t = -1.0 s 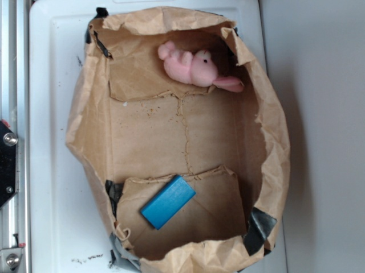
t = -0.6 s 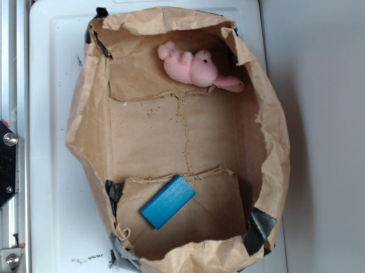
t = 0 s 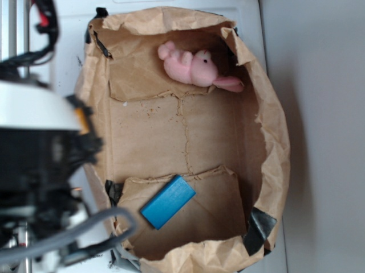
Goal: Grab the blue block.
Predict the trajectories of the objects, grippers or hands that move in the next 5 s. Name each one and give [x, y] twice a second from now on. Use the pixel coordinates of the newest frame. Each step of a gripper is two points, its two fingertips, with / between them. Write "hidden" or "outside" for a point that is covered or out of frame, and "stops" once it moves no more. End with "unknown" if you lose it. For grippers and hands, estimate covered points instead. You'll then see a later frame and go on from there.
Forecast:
black robot gripper: [37, 230]/[34, 139] [101, 228]/[101, 134] [149, 216]/[147, 122] [164, 219]/[159, 132] [169, 223]/[162, 145] [170, 238]/[165, 167] [171, 251]/[168, 185] [173, 253]/[170, 187] [175, 253]/[172, 188] [172, 250]/[169, 184] [162, 249]/[159, 180]

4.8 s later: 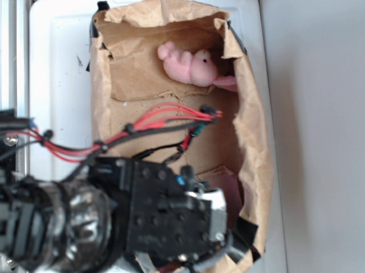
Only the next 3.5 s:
blue block: [168, 202] [168, 202] [164, 196] [163, 194] [163, 194] [157, 193] hidden hidden
black robot gripper: [170, 249]/[167, 182] [150, 249]/[149, 177] [164, 227]/[152, 155] [170, 226]/[158, 156] [172, 226]/[161, 157] [171, 218]/[159, 169] [149, 210]/[145, 142] [140, 191]/[139, 97]

